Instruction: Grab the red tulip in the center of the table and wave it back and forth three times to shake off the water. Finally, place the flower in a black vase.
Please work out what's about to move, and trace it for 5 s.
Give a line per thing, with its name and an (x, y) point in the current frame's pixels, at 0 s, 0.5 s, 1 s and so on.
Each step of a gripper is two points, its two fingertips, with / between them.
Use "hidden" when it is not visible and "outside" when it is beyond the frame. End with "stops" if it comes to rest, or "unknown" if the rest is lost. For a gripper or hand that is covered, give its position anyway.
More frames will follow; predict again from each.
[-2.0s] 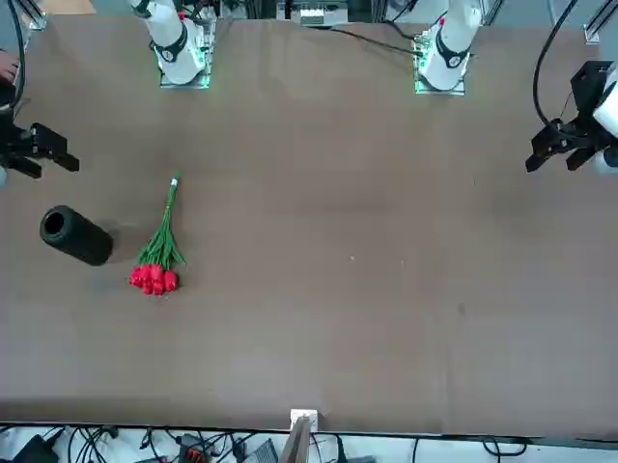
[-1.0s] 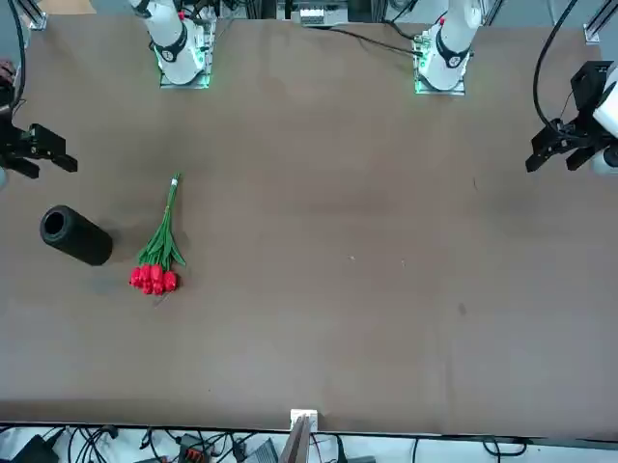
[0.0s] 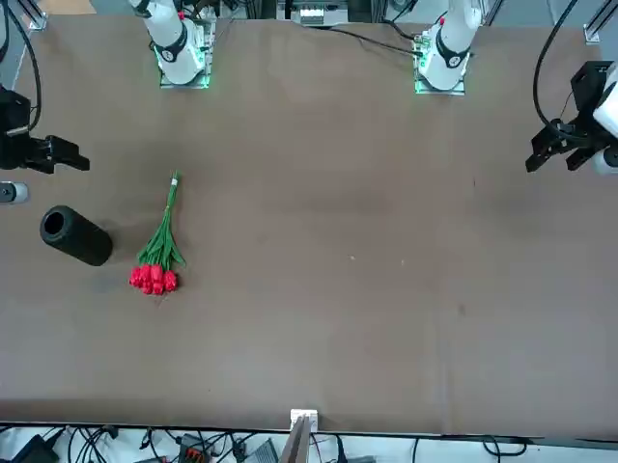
left gripper: (89, 166)/(52, 171) (92, 168)/(55, 170) (91, 175)/(53, 176) (111, 173)/(76, 176) (134, 178)/(104, 183) (163, 201)/(140, 208) (171, 213)/(149, 220) (173, 217)/(153, 222) stops

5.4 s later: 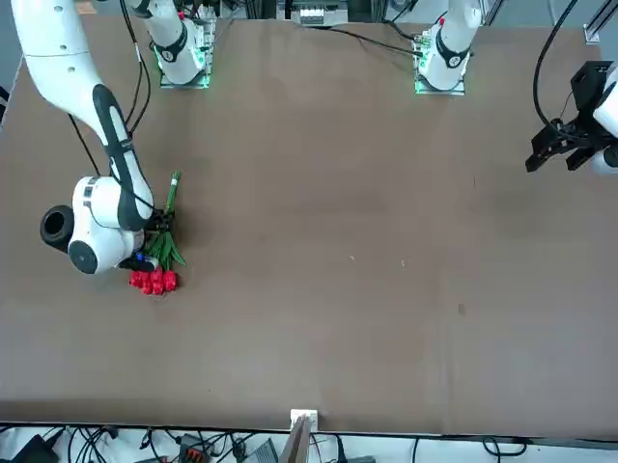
red tulip bouquet: (160, 247) (160, 247) (156, 249) (141, 256) (104, 262) (50, 247) (30, 242) (29, 245) (87, 269) (123, 267) (29, 253)
left gripper: (174, 220)/(158, 222) (171, 222)/(161, 223) (169, 223)/(160, 223) (160, 227)/(151, 226) (141, 226)/(131, 224) (98, 223)/(89, 219) (48, 241)/(42, 233) (39, 251)/(34, 241) (148, 245)/(142, 236) (178, 242)/(173, 232) (50, 253)/(44, 242)

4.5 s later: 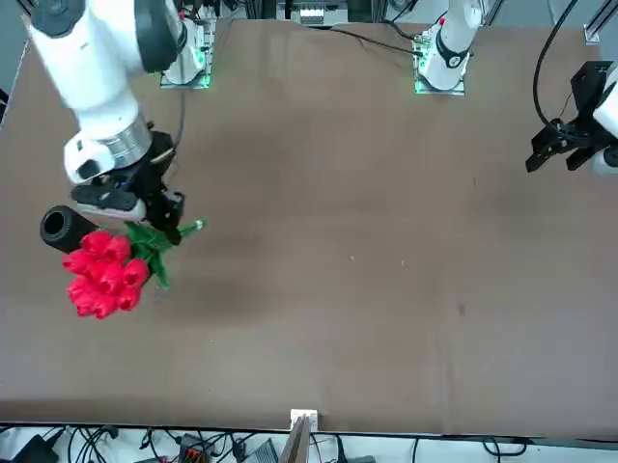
red tulip bouquet: (123, 267) (29, 253) (57, 256) (85, 260) (86, 258) (25, 247) (48, 257) (127, 255) (41, 268) (23, 228) (18, 202)
left gripper: (178, 242)/(173, 232) (50, 253)/(44, 242) (92, 247)/(86, 237) (134, 241)/(128, 232) (133, 240)/(127, 231) (45, 249)/(40, 239) (95, 243)/(90, 233) (182, 227)/(178, 218) (93, 246)/(87, 236) (13, 240)/(8, 231) outside

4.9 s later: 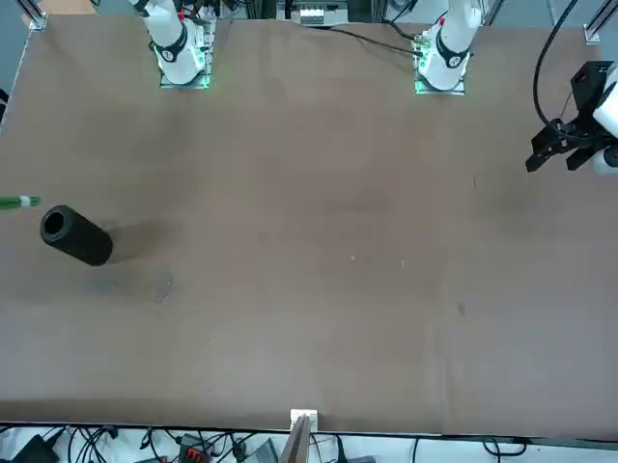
red tulip bouquet: (18, 203) (15, 202) (27, 220) (30, 219) (26, 225) (20, 234) (20, 234) (26, 227) (31, 219) stops
left gripper: outside outside (6, 221)/(4, 212) (10, 221)/(8, 212) (18, 226)/(16, 217) (27, 234)/(25, 224) (36, 220)/(28, 209) (46, 185)/(25, 171) (55, 150)/(22, 133) (93, 165)/(55, 157) (111, 177)/(72, 179)

